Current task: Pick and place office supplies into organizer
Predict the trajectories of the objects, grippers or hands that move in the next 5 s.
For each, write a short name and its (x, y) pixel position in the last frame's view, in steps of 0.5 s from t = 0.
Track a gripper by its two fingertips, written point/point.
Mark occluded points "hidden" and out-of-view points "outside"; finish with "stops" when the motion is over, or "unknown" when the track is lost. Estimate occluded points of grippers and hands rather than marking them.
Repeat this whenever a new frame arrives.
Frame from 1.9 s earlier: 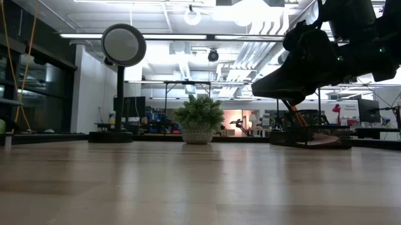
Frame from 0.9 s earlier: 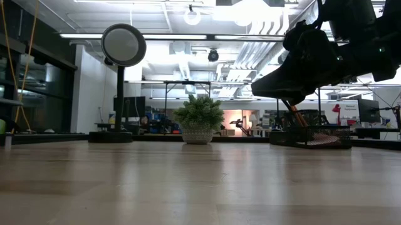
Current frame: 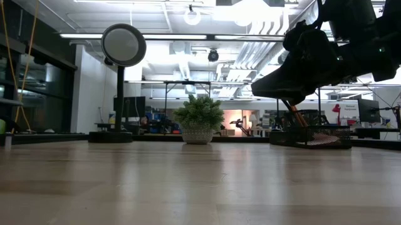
robot's right gripper: (251, 88)/(250, 93) (251, 88)/(250, 92) (251, 88)/(250, 93) (253, 88)/(251, 93) (265, 42)/(256, 50) outside outside outside outside outside outside

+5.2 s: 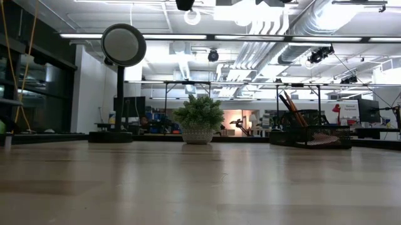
robot's right gripper: outside outside (173, 3)/(177, 27) outside/(172, 9) outside/(171, 1) outside/(174, 10) outside/(176, 2) outside outside outside (244, 9)/(245, 10)

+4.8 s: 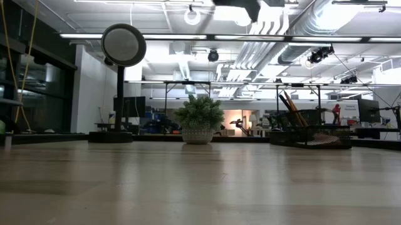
orange pencil: hidden hidden (298, 76) (297, 105) (294, 114) stops
robot's left gripper: outside outside outside outside outside outside (115, 13)/(115, 13) outside (120, 14)/(120, 14) outside (88, 20)/(88, 20)
robot's right gripper: outside (284, 19)/(284, 19) (293, 56)/(294, 57) (289, 80)/(291, 80) (285, 81)/(295, 80) (274, 71)/(279, 72) (237, 24)/(237, 25) (210, 48)/(210, 48) (191, 69)/(191, 69) (185, 60)/(185, 60) (184, 57)/(184, 58)

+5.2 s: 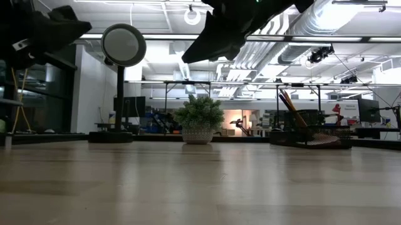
robot's left gripper: (90, 27)/(90, 27) (99, 44)/(99, 44) (101, 64)/(101, 64) (105, 78)/(105, 78) (106, 67)/(106, 67) (106, 67)/(106, 67) (106, 67)/(106, 67) (105, 67)/(105, 67) (107, 58)/(107, 58) (97, 43)/(97, 43) (99, 48)/(99, 48)
robot's right gripper: (184, 60)/(184, 60) (184, 60)/(184, 60) (191, 75)/(191, 75) (260, 92)/(260, 92) (302, 52)/(302, 52) (327, 46)/(327, 46) (331, 42)/(331, 42) (335, 41)/(335, 42) (336, 41)/(336, 41) (336, 42)/(335, 42) (335, 44)/(334, 45)

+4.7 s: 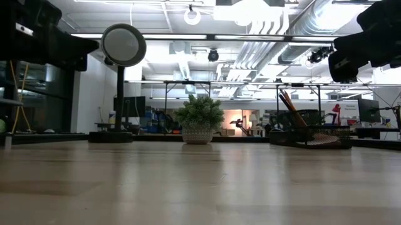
robot's right gripper: (335, 45)/(335, 45) (327, 51)/(327, 51) (324, 52)/(324, 52) stops

